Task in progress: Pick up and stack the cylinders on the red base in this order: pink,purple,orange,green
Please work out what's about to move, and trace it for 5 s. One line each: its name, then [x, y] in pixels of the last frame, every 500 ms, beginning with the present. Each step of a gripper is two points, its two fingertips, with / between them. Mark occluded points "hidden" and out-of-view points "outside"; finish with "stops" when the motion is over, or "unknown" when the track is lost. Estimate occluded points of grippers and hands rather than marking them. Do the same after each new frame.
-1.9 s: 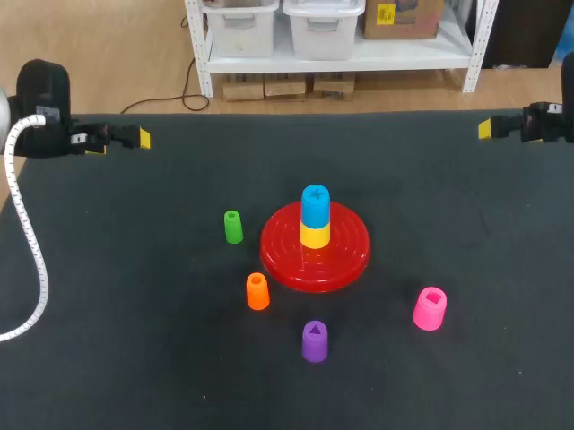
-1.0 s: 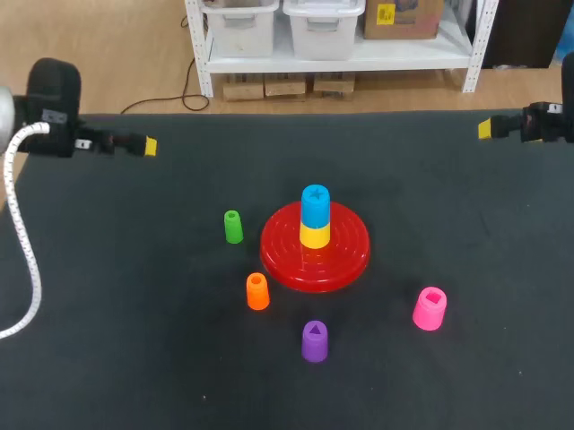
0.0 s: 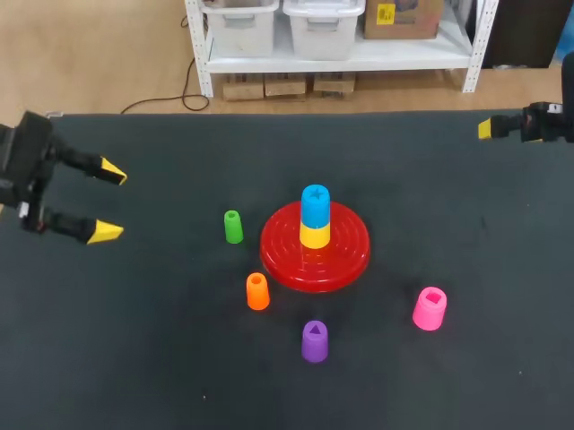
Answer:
robot's left gripper: [122, 181]/[119, 229] [138, 185]/[138, 232] [145, 197]/[136, 246] [145, 203]/[135, 251] stops
robot's right gripper: [482, 133]/[522, 136] [482, 133]/[521, 136] [482, 133]/[521, 136] [482, 133]/[521, 136] [482, 133]/[521, 136] [475, 140]/[515, 138] [472, 187]/[507, 168] [464, 243]/[492, 213] [440, 249]/[471, 218] [457, 283]/[484, 246] [436, 314]/[460, 271]

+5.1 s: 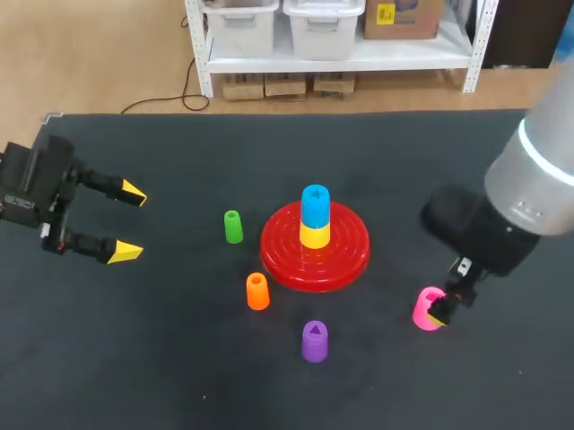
pink cylinder: [430, 309] [430, 309] [430, 309] [430, 308] [431, 307] [430, 285] [436, 210] [399, 173] [366, 163] [349, 155] [333, 155]
robot's right gripper: [434, 317]/[457, 274] [429, 325]/[450, 280] [429, 328]/[450, 285] [424, 327]/[446, 284] [431, 315]/[441, 297] [431, 297]/[441, 279] [440, 223]/[449, 202] [408, 184]/[413, 160] [374, 173]/[374, 148] [355, 166]/[357, 142] [337, 161]/[342, 139]

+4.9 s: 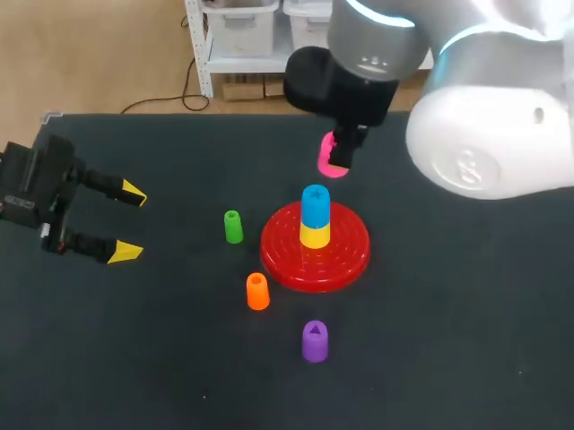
pink cylinder: [335, 155] [329, 157] [324, 159] [321, 164] [320, 171] [317, 173] [318, 176] [318, 179] [317, 181] [317, 183] [317, 185]
robot's right gripper: [338, 164]/[343, 141] [330, 152]/[335, 131] [328, 167]/[333, 146] [326, 173]/[332, 154] [324, 178]/[330, 159] [317, 180]/[324, 162] [319, 183]/[325, 165] [319, 186]/[326, 168] [318, 188]/[325, 170] [320, 190]/[326, 173] [321, 194]/[327, 176]

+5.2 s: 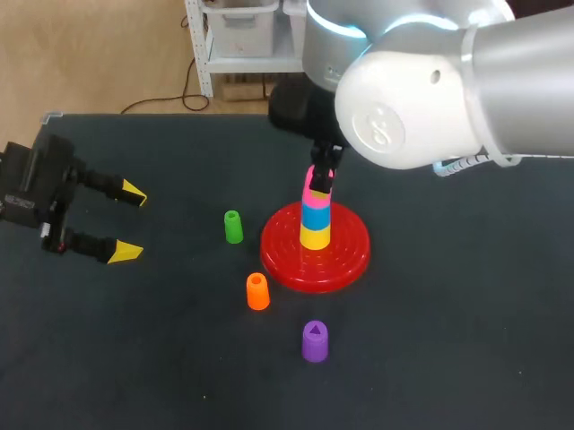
robot's right gripper: [321, 195]/[327, 177] [322, 196]/[327, 178] [318, 195]/[323, 177] [314, 198]/[324, 169] [313, 205]/[329, 161] [320, 180]/[338, 135] [346, 192]/[364, 143] [384, 256]/[390, 198] [390, 295]/[400, 233] [382, 272]/[418, 225] [325, 282]/[365, 235]

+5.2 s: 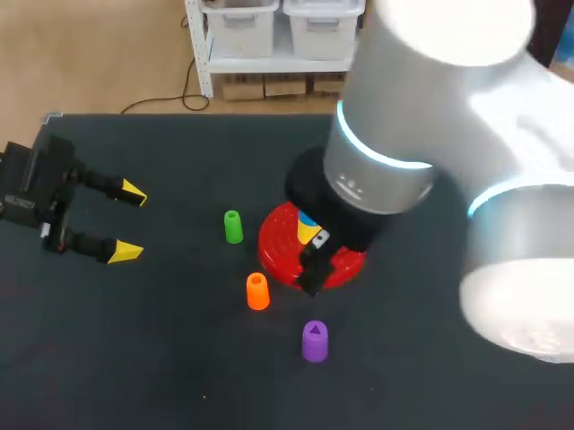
purple cylinder: [315, 341] [315, 341] [315, 341] [315, 341] [315, 341] [315, 341] [315, 341] [316, 340] [320, 337] [323, 308] [340, 244]
robot's right gripper: [314, 287]/[356, 243] [310, 307]/[352, 262] [310, 337]/[346, 290] [310, 355]/[342, 305] [307, 348]/[340, 301] [306, 354]/[339, 308] [306, 354]/[338, 309] [307, 350]/[337, 310] [317, 341]/[329, 323] [317, 317]/[330, 299] [335, 251]/[349, 234]

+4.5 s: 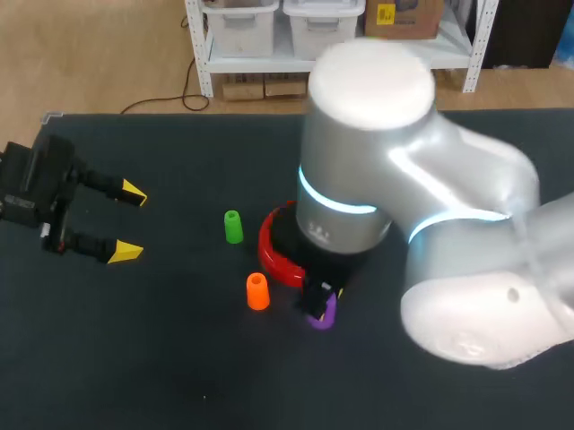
purple cylinder: [323, 308] [340, 244] [337, 204] [333, 164] [324, 147] [319, 150] [318, 152] [315, 152] [314, 153] [315, 156] [314, 159]
robot's right gripper: [317, 317]/[330, 299] [335, 251]/[349, 234] [340, 195]/[353, 176] [328, 156]/[342, 138] [324, 147]/[336, 130] [318, 154]/[330, 137] [314, 156]/[326, 140] [312, 155]/[325, 140] [314, 157]/[326, 141] [312, 162]/[324, 147] [312, 163]/[324, 148]

